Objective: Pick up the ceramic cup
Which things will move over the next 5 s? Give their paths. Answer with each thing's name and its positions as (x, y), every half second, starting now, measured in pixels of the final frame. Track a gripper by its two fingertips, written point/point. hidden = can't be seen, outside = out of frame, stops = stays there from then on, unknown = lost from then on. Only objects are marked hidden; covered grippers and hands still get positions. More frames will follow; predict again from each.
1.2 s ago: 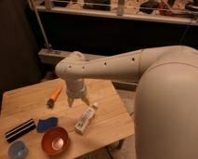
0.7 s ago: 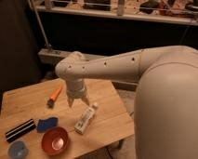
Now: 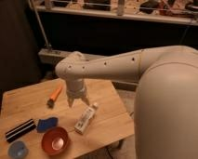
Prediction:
robot's right gripper: (69, 106)/(88, 104) (69, 106)/(88, 104) (64, 109)/(83, 105) (40, 136)/(60, 120) (18, 156)/(39, 133) (10, 154)/(31, 133) (13, 154)/(32, 132) (13, 154)/(32, 132) (11, 155)/(30, 133) outside/(26, 137) outside/(26, 138)

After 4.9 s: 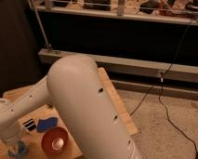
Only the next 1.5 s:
blue-gray ceramic cup: (18, 150) (17, 150) (12, 149) (6, 144)
robot's right gripper: outside/(27, 138) (12, 157)/(24, 142) (16, 151)/(17, 149) (4, 145)/(6, 143)

